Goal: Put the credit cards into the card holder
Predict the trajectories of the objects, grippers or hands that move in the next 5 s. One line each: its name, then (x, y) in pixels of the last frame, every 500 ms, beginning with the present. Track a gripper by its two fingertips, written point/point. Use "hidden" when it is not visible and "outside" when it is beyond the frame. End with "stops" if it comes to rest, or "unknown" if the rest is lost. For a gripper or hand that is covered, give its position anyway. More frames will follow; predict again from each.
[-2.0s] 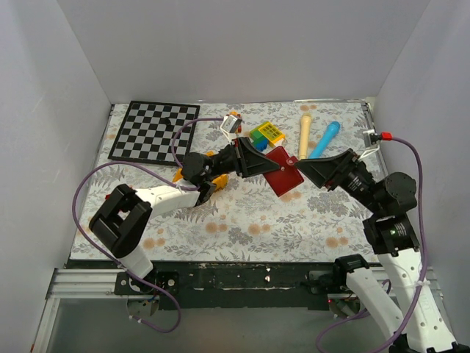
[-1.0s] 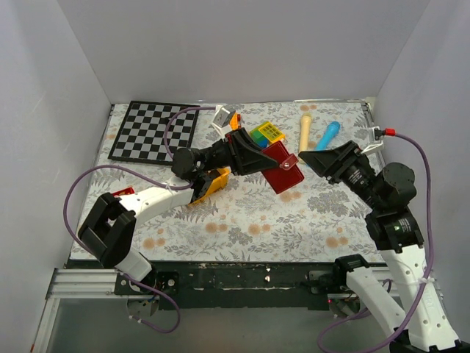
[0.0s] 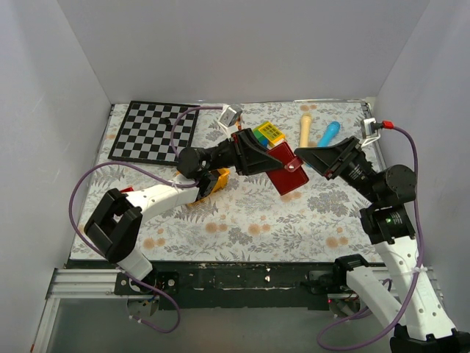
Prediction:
red card holder: (286, 168) (287, 164) (287, 159) (287, 159) (287, 161) stops
robot's left gripper: (284, 160)/(283, 161) (286, 155)/(284, 156) (286, 151)/(284, 152) (285, 151)/(284, 152) (285, 152)/(284, 153) (288, 156)/(286, 157) stops
robot's right gripper: (296, 148)/(297, 149) (294, 151)/(295, 151) (294, 151)/(294, 150) (293, 153)/(293, 152) (292, 154)/(292, 153) (291, 155)/(290, 154) stops

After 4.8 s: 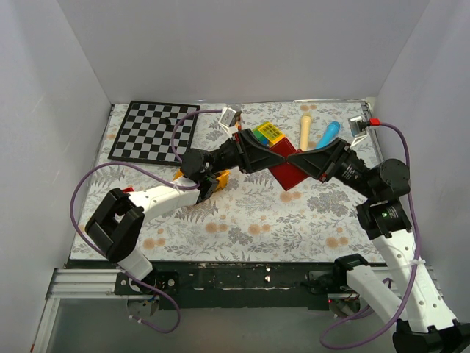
red card holder: (288, 164) (286, 163) (286, 163) (287, 164) (272, 184) (257, 203) (258, 219) (259, 226) stops
robot's left gripper: (286, 156)/(285, 157) (285, 155)/(284, 156) (285, 154)/(284, 155) (286, 156)/(285, 156) (274, 178)/(275, 178) (250, 194)/(252, 194) (258, 219)/(263, 219) (243, 214)/(259, 213) (239, 222)/(253, 222) (244, 223)/(251, 223) (241, 223)/(255, 223)
robot's right gripper: (288, 156)/(288, 155) (286, 155)/(286, 154) (281, 161)/(282, 157) (287, 160)/(292, 156) (315, 150)/(333, 154) (279, 190)/(292, 190) (276, 207)/(288, 207) (280, 212)/(288, 212) (280, 215)/(280, 215) (270, 213)/(271, 213) (269, 214)/(271, 214)

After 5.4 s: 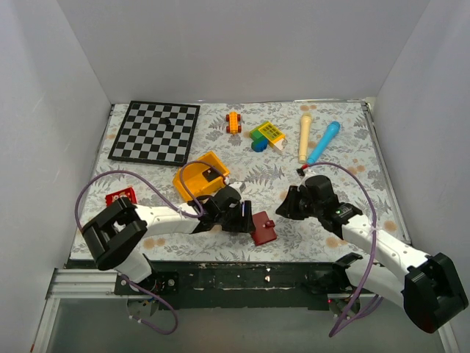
robot's left gripper: (242, 228)/(255, 229) (254, 229)/(261, 229) stops
robot's right gripper: (276, 211)/(279, 211) (276, 215)/(278, 215) (280, 222)/(280, 222) (277, 225)/(277, 225) (276, 219)/(277, 219) (276, 221)/(277, 221) (274, 222)/(275, 222) (272, 224)/(273, 224) (270, 224)/(271, 224) stops

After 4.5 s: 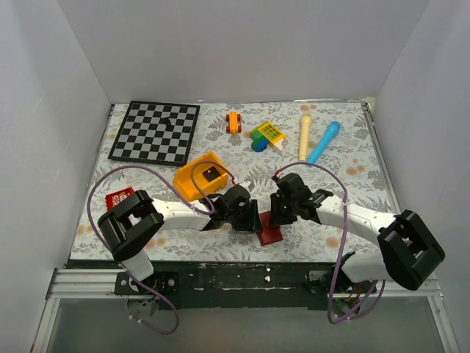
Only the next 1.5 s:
robot's left gripper: (255, 228)/(262, 229) (255, 228)/(262, 229) (255, 228)/(262, 229) (239, 210)/(263, 212)
robot's right gripper: (269, 223)/(270, 223) (267, 224)/(269, 223) (268, 223)/(270, 223) (273, 194)/(292, 192)

